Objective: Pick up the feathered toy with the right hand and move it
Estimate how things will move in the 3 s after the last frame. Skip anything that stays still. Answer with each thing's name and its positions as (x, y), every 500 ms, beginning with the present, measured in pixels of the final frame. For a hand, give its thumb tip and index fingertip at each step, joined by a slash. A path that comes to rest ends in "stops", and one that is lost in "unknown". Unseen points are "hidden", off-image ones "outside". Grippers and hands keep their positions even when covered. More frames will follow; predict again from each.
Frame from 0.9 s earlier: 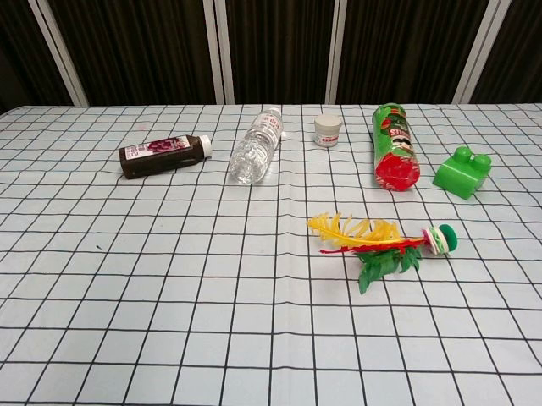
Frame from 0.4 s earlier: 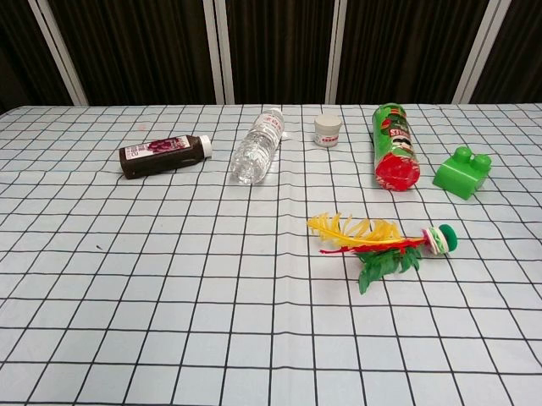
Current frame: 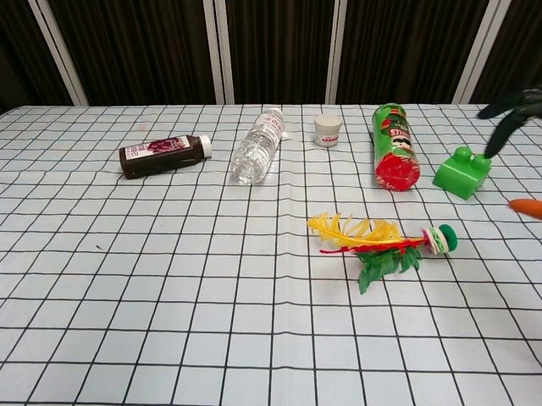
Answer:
colorful feathered shuttlecock: (388, 244) (388, 244) (388, 244) (389, 246) (397, 225) (432, 184) (483, 172)
right robot hand: (510, 204)/(489, 156) (374, 250)/(363, 219) (342, 260)/(335, 242) (340, 261)/(340, 253) (357, 216)/(360, 209) (458, 137)/(458, 121) outside

